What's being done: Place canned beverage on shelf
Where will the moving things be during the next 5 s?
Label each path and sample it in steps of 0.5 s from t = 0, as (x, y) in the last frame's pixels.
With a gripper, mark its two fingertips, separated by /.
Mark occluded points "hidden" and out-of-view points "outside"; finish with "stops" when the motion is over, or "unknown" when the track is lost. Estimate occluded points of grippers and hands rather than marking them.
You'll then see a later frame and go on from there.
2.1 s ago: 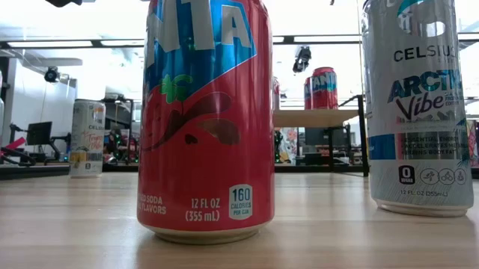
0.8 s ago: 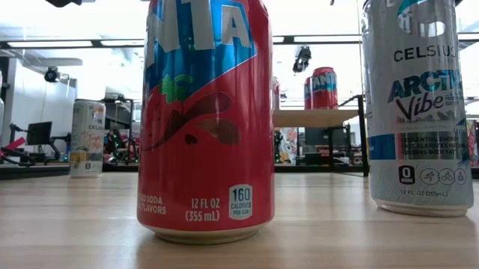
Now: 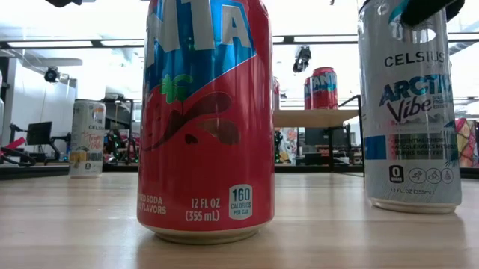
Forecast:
silver Celsius Arctic Vibe can: (408, 102) (387, 82) (299, 10) hidden hidden hidden hidden hidden hidden hidden hidden
robot's right gripper: (407, 27)/(381, 55) (380, 11)/(363, 36) outside outside outside (239, 19)/(243, 27) (244, 33)/(250, 41) (242, 37)/(250, 45) (240, 49)/(249, 55) (242, 52)/(251, 57) (242, 52)/(252, 57)

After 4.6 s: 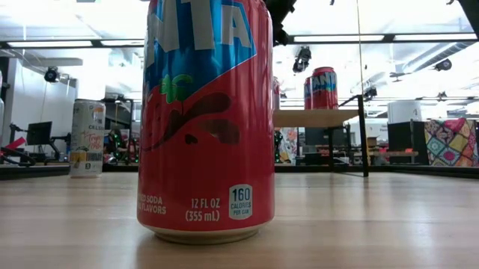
robot's left gripper: outside outside outside outside outside outside outside outside outside (210, 1)/(210, 1) (211, 6)/(211, 6)
robot's right gripper: (242, 52)/(252, 57) (241, 52)/(252, 57) (241, 50)/(252, 56) (243, 53)/(254, 56) (242, 45)/(253, 49) (248, 14)/(258, 21) outside/(266, 1) (271, 33)/(271, 33) (271, 60)/(271, 60) (270, 60)/(270, 60) (258, 71)/(258, 71)

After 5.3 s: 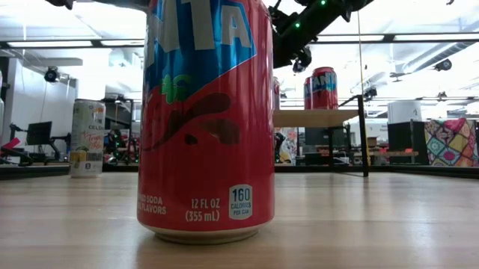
robot's left gripper: (210, 10)/(210, 10) (212, 22)/(212, 22) (218, 14)/(218, 14) (232, 33)/(232, 33) (235, 39)/(235, 39) (236, 40)/(236, 40) (236, 44)/(236, 44) (237, 43)/(237, 43) (236, 36)/(236, 36) (237, 38)/(237, 38) (238, 43)/(238, 43)
robot's right gripper: (260, 71)/(260, 71) (266, 55)/(266, 55) (256, 28)/(256, 28) (254, 35)/(254, 35) (252, 37)/(252, 37) (249, 42)/(249, 42) stops

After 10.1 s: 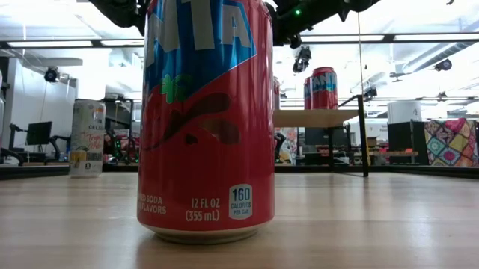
robot's left gripper: (237, 45)/(237, 45) (239, 43)/(239, 43) (229, 23)/(229, 23) (218, 6)/(218, 6) (198, 1)/(198, 1) outside outside outside outside outside outside
robot's right gripper: (251, 45)/(251, 45) (251, 45)/(251, 45) (257, 32)/(257, 32) (263, 31)/(263, 31) (273, 41)/(273, 41) (281, 31)/(281, 31) (307, 39)/(307, 39) (330, 53)/(330, 53) (347, 29)/(347, 29) outside outside

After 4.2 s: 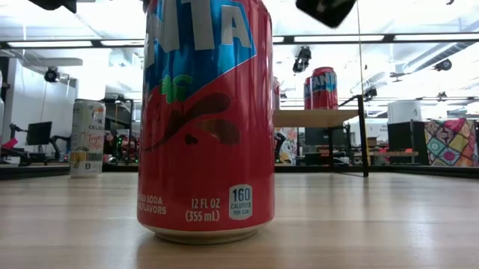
robot's right gripper: (336, 2)/(335, 2) outside outside outside outside outside outside outside outside outside/(4, 20) outside/(50, 53)

